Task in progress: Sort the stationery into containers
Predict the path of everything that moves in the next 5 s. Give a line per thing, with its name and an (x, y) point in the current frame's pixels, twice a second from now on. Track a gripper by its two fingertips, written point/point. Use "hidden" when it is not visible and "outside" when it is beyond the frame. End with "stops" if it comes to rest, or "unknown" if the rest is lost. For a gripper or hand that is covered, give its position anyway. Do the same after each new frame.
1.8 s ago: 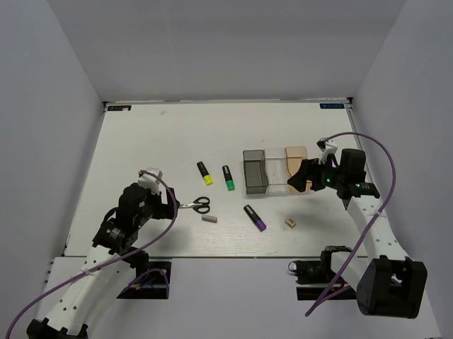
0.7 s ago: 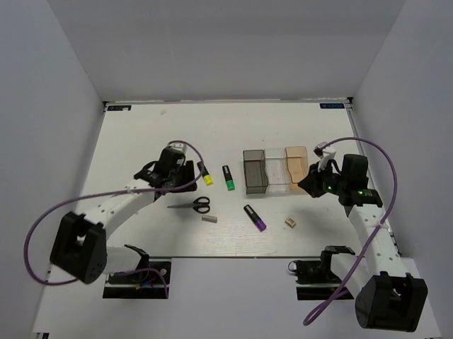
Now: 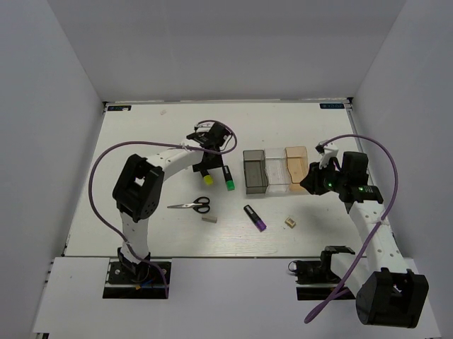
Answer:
yellow highlighter: (205, 173) (205, 173) (207, 174) (241, 158) (250, 164) (254, 170) stops
green highlighter: (228, 177) (228, 177) (228, 177) (228, 177) (228, 177) (228, 177) (228, 177) (228, 177) (227, 177) (228, 174) (244, 161)
robot's left gripper: (199, 169)/(214, 167) (200, 176)/(210, 173) (203, 176)/(209, 175) (239, 158)/(245, 158) (252, 164)/(258, 164) (251, 164)/(258, 164) (218, 164)/(228, 163) (220, 174)/(230, 173) (221, 178)/(231, 176) (221, 178)/(227, 177) (240, 158)/(247, 157)
robot's right gripper: (301, 182)/(305, 181) (302, 183)/(306, 182) (297, 185)/(311, 180) (305, 183)/(306, 182) (304, 183)/(308, 181) (302, 184)/(311, 181) (284, 196)/(291, 190) (280, 199)/(287, 193) (280, 199)/(288, 192) (280, 199)/(288, 192) (283, 197)/(285, 195)

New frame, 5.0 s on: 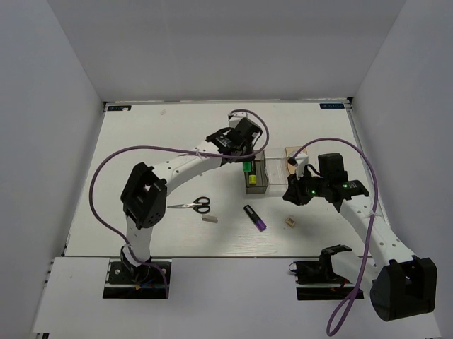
green highlighter: (246, 160) (252, 165) (257, 170) (260, 172) (260, 172) (260, 172) hidden (260, 172) stops
purple highlighter: (255, 218) (255, 218) (255, 218) (255, 218) hidden hidden hidden hidden hidden (254, 174) (254, 174)
robot's left gripper: (243, 156)/(249, 155) (250, 163)/(257, 162) (250, 158)/(255, 157) (183, 195)/(202, 193) (171, 223)/(190, 221) (172, 225)/(191, 224) (180, 224)/(197, 225) (191, 217)/(202, 219) (189, 217)/(205, 221) (201, 218)/(206, 219) (204, 220)/(217, 216)
robot's right gripper: (283, 197)/(285, 195) (278, 202)/(286, 194) (269, 210)/(275, 201) (259, 224)/(263, 214) (256, 227)/(262, 215) (251, 223)/(254, 218) (246, 215)/(248, 209) (254, 174)/(259, 169) (253, 171)/(263, 165) (264, 177)/(264, 177) (283, 211)/(286, 204)

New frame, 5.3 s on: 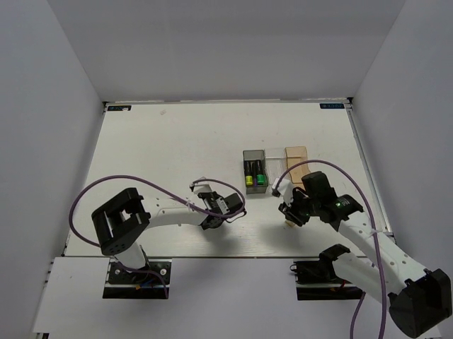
small tan eraser: (290, 222) (290, 222) (290, 222) hidden hidden hidden hidden (287, 213) (284, 198) (280, 183) (279, 187)
robot's left gripper: (208, 220)/(219, 214) (213, 217)/(215, 216) (257, 182)/(259, 182) (256, 169)/(258, 169) (267, 155)/(269, 155) (273, 167)/(275, 167) (274, 165)/(285, 163) (228, 162)/(244, 161) (177, 206)/(195, 202) (188, 204)/(193, 202) (200, 179)/(208, 179)
robot's right gripper: (286, 217)/(290, 210) (288, 223)/(297, 205) (290, 223)/(297, 211) (289, 232)/(295, 221) (290, 229)/(297, 218) (290, 229)/(297, 217) (289, 225)/(295, 214) (291, 228)/(291, 227) (289, 183)/(291, 181) (279, 175)/(290, 165) (285, 182)/(296, 173)

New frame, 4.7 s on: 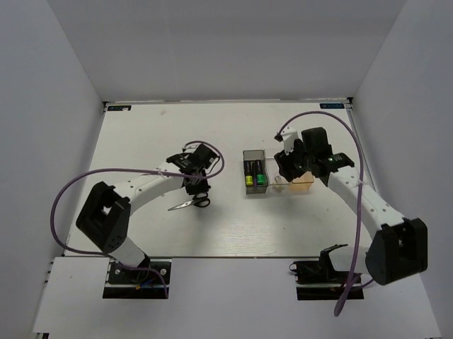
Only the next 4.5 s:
black-handled scissors: (191, 202) (191, 202) (191, 202) (193, 203) (200, 201) (245, 180) (291, 156) (303, 149) (306, 160) (307, 164)
robot's left gripper: (198, 192)/(203, 191) (194, 184)/(200, 185) (194, 193)/(200, 194) (195, 196)/(200, 197) (197, 196)/(198, 196) (241, 174)/(241, 174) (299, 139)/(300, 139) (298, 141)/(299, 141) (295, 144)/(300, 141) (295, 139)/(295, 139)
robot's right gripper: (280, 173)/(290, 164) (287, 189)/(299, 179) (288, 196)/(300, 187) (288, 196)/(300, 187) (287, 197)/(303, 184) (321, 177)/(321, 177) (344, 173)/(345, 173) (345, 175)/(346, 175) (345, 175)/(347, 175) (336, 175)/(354, 177)

